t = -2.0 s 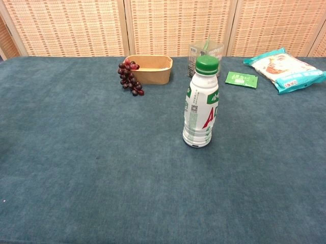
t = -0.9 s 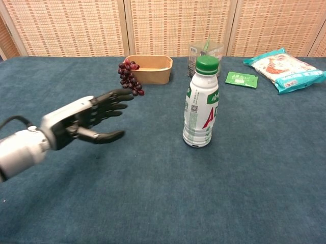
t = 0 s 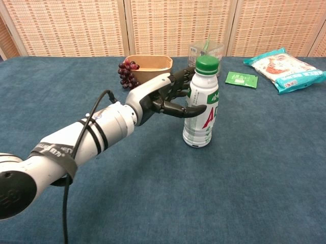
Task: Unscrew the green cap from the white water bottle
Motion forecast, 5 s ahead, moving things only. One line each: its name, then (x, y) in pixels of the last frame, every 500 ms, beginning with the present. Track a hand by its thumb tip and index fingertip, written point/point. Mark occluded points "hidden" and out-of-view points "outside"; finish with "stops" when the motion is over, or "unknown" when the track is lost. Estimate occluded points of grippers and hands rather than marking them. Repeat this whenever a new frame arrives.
white plastic bottle: (201, 109) (211, 111) (203, 108) (190, 108) (183, 114) (182, 115) (182, 113) (183, 114) (184, 117) stops
green bottle cap: (207, 64) (230, 72) (220, 64) (202, 62) (191, 69) (192, 70) (190, 69) (193, 70) (195, 75) (198, 74) (195, 74)
left robot hand: (206, 108)/(201, 69) (220, 114)/(216, 81) (213, 108)/(209, 76) (199, 108)/(195, 77) (191, 114)/(186, 85) (191, 115)/(185, 86) (190, 113)/(185, 85) (192, 115)/(187, 86) (195, 118)/(190, 93) (196, 120)/(192, 95) (195, 123)/(191, 98)
right robot hand: outside outside outside (309, 82)/(282, 35) (279, 91)/(243, 53) (244, 94)/(210, 62) (234, 97)/(202, 64) (229, 99)/(199, 66) (226, 99)/(196, 67) (213, 107)/(176, 73) (232, 93)/(198, 57)

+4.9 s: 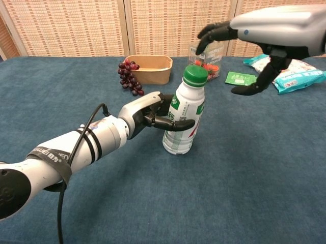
green bottle cap: (196, 74) (194, 73) (184, 77) (193, 80) (191, 78) (194, 79) (194, 76) (195, 75) (198, 73) (201, 73) (204, 74)
left robot hand: (195, 123)/(191, 97) (195, 125)/(191, 101) (196, 134)/(195, 118) (198, 138)/(197, 124) (197, 138)/(196, 124) (198, 139)/(197, 126) (198, 139)/(197, 126) (199, 138)/(198, 126) (199, 137)/(197, 126) (199, 138)/(197, 127) (201, 140)/(199, 129)
right robot hand: (232, 90)/(197, 54) (235, 104)/(200, 68) (225, 107)/(188, 70) (213, 115)/(172, 77) (218, 102)/(176, 58) (225, 112)/(182, 70) (215, 113)/(169, 69) (213, 98)/(182, 68) (215, 92)/(191, 69) (217, 87)/(194, 64) (216, 85)/(193, 63)

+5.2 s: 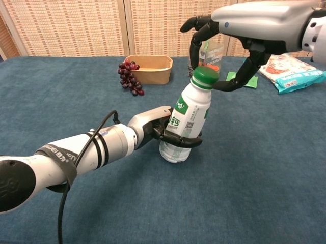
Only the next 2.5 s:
white plastic bottle: (186, 121) (186, 120) (183, 114) (182, 106) (172, 110) (156, 123)
green bottle cap: (206, 75) (208, 69) (250, 75) (288, 180) hidden hidden
left robot hand: (201, 141)/(199, 129) (201, 141)/(199, 129) (198, 136)/(196, 126) (197, 130)/(196, 118) (176, 131)/(183, 108) (143, 136)/(161, 97)
right robot hand: (212, 85)/(196, 70) (213, 80)/(197, 63) (256, 87)/(239, 69) (283, 104)/(253, 69) (299, 103)/(260, 57) (312, 102)/(272, 54)

